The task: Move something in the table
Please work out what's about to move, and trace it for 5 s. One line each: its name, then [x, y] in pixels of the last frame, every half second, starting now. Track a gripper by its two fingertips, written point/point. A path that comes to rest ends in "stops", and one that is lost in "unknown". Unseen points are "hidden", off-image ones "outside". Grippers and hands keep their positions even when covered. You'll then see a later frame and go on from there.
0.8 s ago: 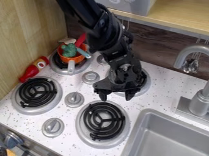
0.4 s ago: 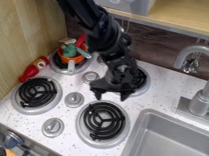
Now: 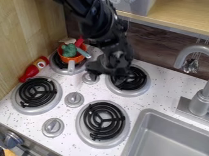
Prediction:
green toy broccoli: [69, 50] [69, 50] [69, 50] [69, 50] [69, 50] [69, 50] [69, 50] [68, 50] [66, 48] [63, 49] [67, 66]
black robot gripper: [93, 81]/[117, 84] [84, 61]/[104, 67] [77, 55]/[90, 61] [69, 49]/[76, 55] [64, 47]/[68, 53] [64, 49]/[68, 55] [64, 50]/[69, 55] [64, 52]/[69, 55] [62, 49]/[67, 52] [58, 48]/[65, 51] [61, 66]/[71, 67]

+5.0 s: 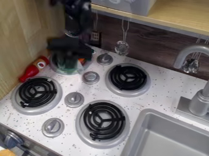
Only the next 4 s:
green toy broccoli: [67, 66] [75, 91] [73, 103] [69, 100] [65, 96] [62, 95] [61, 101] [62, 113] [63, 112]
black robot gripper: [61, 66]/[71, 67] [70, 92]/[80, 92] [68, 105]/[79, 104] [64, 102]/[74, 100] [60, 98]/[70, 97] [54, 97]/[68, 96] [49, 95]/[69, 93] [49, 86]/[72, 84] [50, 76]/[73, 75]

